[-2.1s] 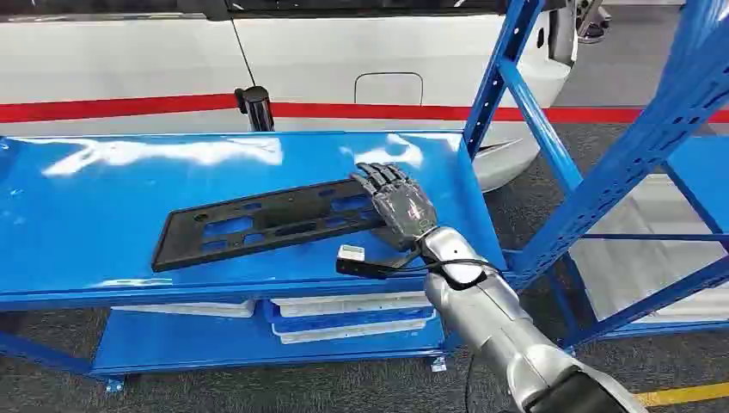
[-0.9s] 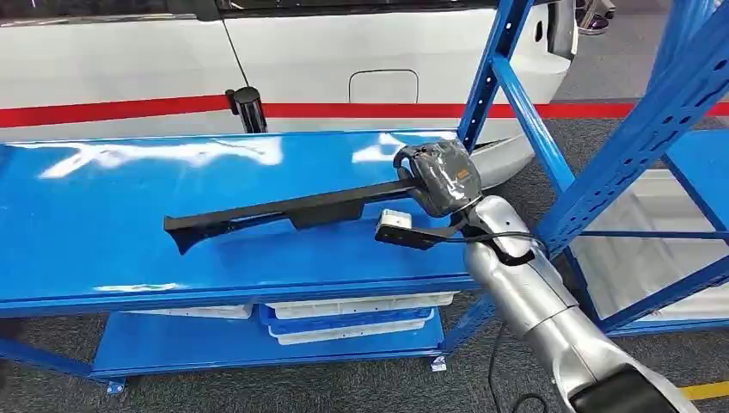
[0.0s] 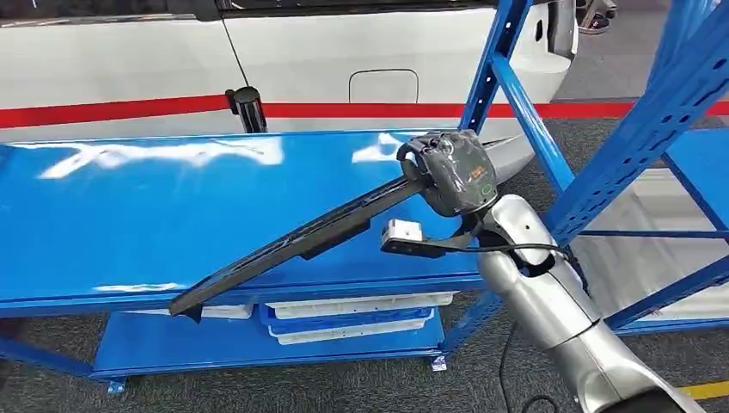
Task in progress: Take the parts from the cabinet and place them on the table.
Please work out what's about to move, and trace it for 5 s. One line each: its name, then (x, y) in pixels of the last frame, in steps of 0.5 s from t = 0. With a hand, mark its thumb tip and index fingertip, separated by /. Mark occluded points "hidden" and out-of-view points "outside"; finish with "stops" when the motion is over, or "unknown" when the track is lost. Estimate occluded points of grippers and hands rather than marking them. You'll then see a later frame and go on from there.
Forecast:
black plastic license plate bracket: (312, 236) (311, 242) (308, 250) (324, 272) (345, 297) (361, 316) (360, 312) (359, 308) stops
silver five-fingered robot hand: (423, 187)/(409, 167) (423, 192)/(409, 173) (419, 196)/(405, 179) (416, 205)/(402, 188) (413, 215)/(398, 198) (412, 222)/(397, 206) (413, 216)/(398, 201) (412, 212)/(396, 196) (416, 213)/(400, 196) (417, 212)/(401, 196) (422, 209)/(406, 193)

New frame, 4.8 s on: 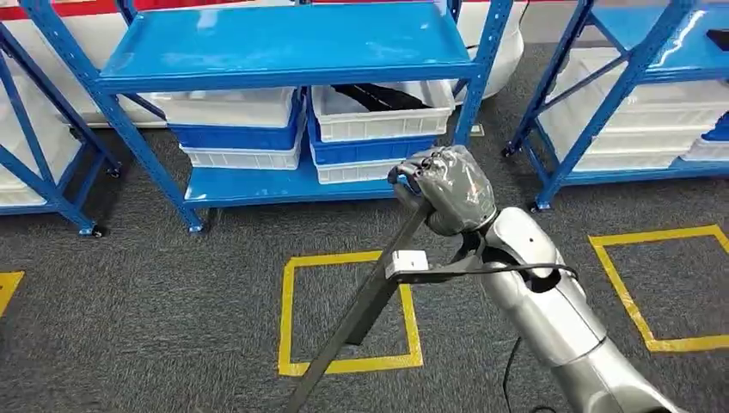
silver five-fingered robot hand: (419, 209)/(403, 193) (426, 209)/(411, 193) (438, 211)/(423, 194) (438, 209)/(423, 192) (442, 207)/(427, 190) (443, 207)/(428, 190) (445, 208)/(431, 191) (443, 210)/(429, 193) (439, 214)/(424, 198) (437, 220)/(422, 204) (420, 215)/(405, 200)

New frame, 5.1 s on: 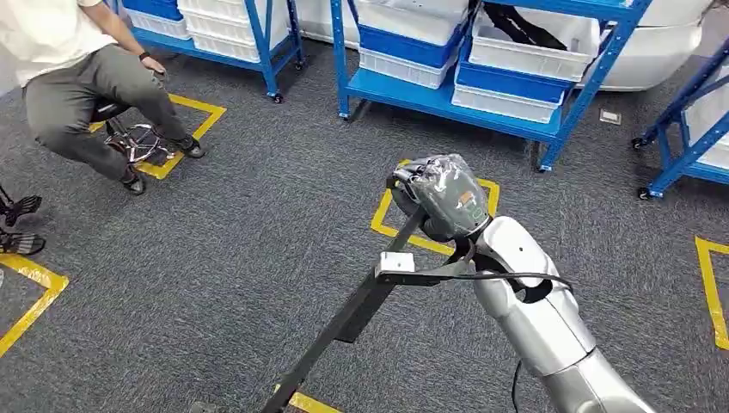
black plastic license plate bracket: (349, 310) (345, 310) (345, 288) (350, 259) (343, 230) (345, 208) (346, 208) (348, 211) (345, 213) (341, 213) (338, 214)
silver five-fingered robot hand: (416, 213)/(401, 199) (416, 216)/(400, 200) (415, 175)/(398, 157) (418, 143)/(399, 125) (409, 99)/(388, 78) (418, 75)/(397, 53) (416, 74)/(395, 53) (420, 81)/(399, 59) (416, 84)/(395, 63) (410, 85)/(388, 65) (404, 89)/(382, 69)

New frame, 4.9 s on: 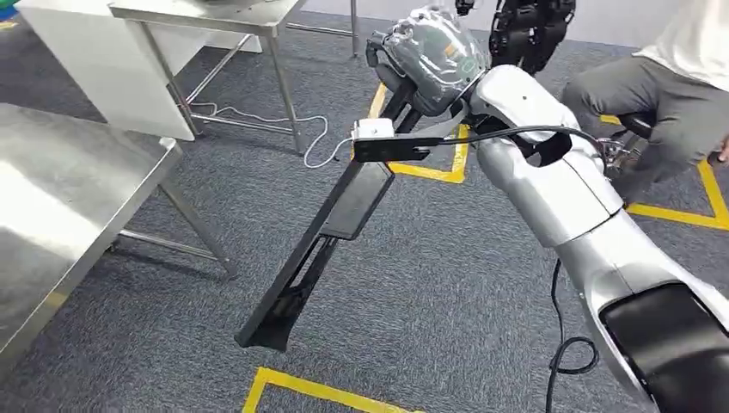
black plastic license plate bracket: (338, 213) (335, 218) (341, 220) (344, 219) (344, 214) (344, 205) (351, 171) (360, 155) (371, 152) (383, 149) (385, 140)
silver five-fingered robot hand: (404, 87)/(383, 67) (402, 97)/(380, 78) (406, 100)/(385, 81) (409, 99)/(388, 80) (413, 99)/(392, 80) (411, 86)/(391, 67) (418, 60)/(399, 41) (431, 53)/(413, 33) (448, 57)/(431, 36) (466, 61)/(449, 39) (474, 62)/(457, 41)

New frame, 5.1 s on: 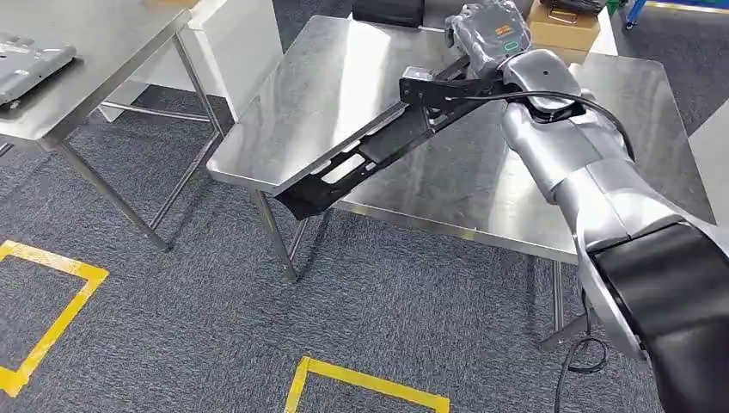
black plastic license plate bracket: (385, 138) (388, 136) (388, 124) (391, 122) (394, 121) (395, 118) (398, 118) (400, 118) (403, 117) (402, 115) (396, 115)
silver five-fingered robot hand: (475, 62)/(458, 41) (478, 60)/(462, 40) (483, 58)/(467, 37) (485, 57)/(469, 37) (486, 56)/(470, 36) (486, 53)/(470, 33) (488, 52)/(472, 32) (490, 52)/(474, 32) (492, 52)/(476, 31) (492, 50)/(476, 29) (486, 51)/(470, 30)

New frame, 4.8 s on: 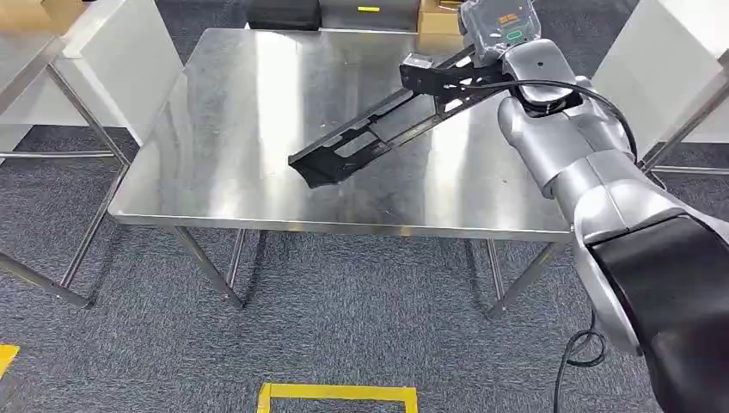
black plastic license plate bracket: (398, 115) (394, 116) (391, 116) (398, 115) (393, 118) (396, 120) (398, 118) (402, 119) (396, 124) (381, 148) (377, 176)
silver five-fingered robot hand: (487, 50)/(472, 30) (483, 51)/(467, 31) (479, 52)/(463, 32) (485, 53)/(469, 33) (480, 56)/(463, 36) (482, 59)/(465, 38) (484, 59)/(467, 38) (488, 59)/(472, 36) (490, 60)/(477, 23) (487, 57)/(477, 7) (497, 57)/(490, 3)

